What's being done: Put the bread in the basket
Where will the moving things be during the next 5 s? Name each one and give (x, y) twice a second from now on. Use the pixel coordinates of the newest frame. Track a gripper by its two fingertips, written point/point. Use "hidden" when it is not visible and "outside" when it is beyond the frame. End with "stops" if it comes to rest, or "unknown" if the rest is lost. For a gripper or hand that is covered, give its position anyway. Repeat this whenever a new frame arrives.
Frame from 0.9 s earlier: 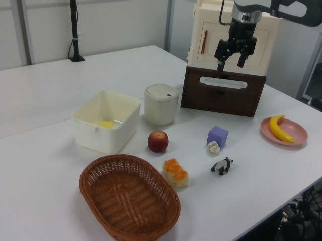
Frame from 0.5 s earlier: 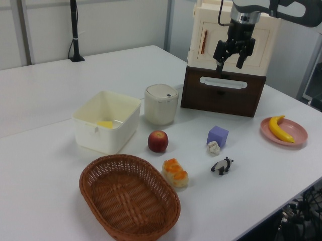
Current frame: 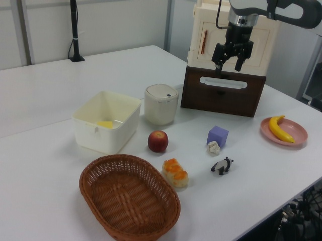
bread roll: (175, 173) (175, 173) (175, 173) (175, 173) (175, 173) (175, 173) (175, 173) (175, 173) (175, 172) (173, 157) (163, 135)
gripper: (237, 71)/(219, 75) (228, 80)/(210, 82) (217, 96)/(196, 98) (209, 121)/(187, 124) (207, 130)/(186, 134) (192, 151)/(171, 156) (189, 160)/(168, 166) (185, 164)/(164, 171) (180, 168)/(169, 172) (172, 157)/(169, 158) (162, 125)/(159, 125)

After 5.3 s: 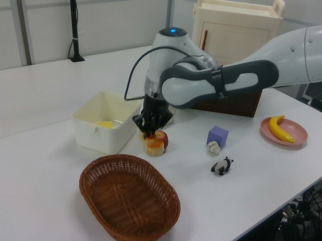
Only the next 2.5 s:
bread roll: (151, 142) (143, 171) (135, 186) (122, 198) (118, 202) (118, 202)
gripper: (151, 137)/(147, 138) (142, 165)/(137, 167) (148, 168)/(132, 178) (155, 149)/(133, 162) (194, 94)/(170, 100) (229, 75)/(208, 78)

